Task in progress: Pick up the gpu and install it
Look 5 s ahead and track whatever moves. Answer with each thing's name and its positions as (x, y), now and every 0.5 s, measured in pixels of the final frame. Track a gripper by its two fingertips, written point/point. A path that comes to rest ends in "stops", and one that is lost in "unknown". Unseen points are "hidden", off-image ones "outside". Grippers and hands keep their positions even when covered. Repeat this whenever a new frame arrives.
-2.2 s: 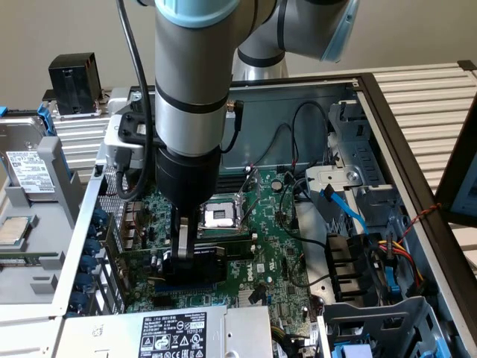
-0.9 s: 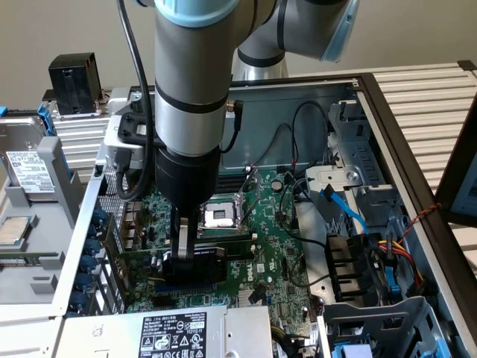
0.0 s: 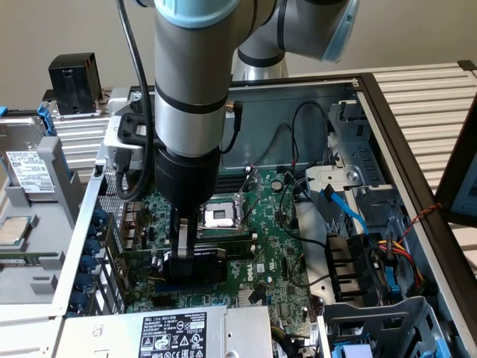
gripper: (182, 278)/(185, 261) (181, 277)/(184, 259) (179, 272)/(182, 253) (176, 263)/(179, 245) (174, 253)/(177, 235) (172, 247)/(176, 229) (173, 245)/(176, 227) (173, 245)/(176, 227) (173, 244)/(176, 228) (174, 242)/(177, 230) (178, 237)/(178, 231)

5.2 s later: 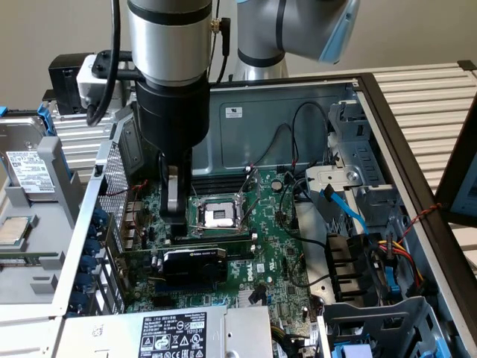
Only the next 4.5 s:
gripper: (179, 235)/(179, 231) (173, 237)/(174, 233) (168, 237)/(169, 233) (164, 237)/(165, 233) (165, 241)/(165, 237) (166, 245)/(166, 241) (167, 248)/(168, 244) stops

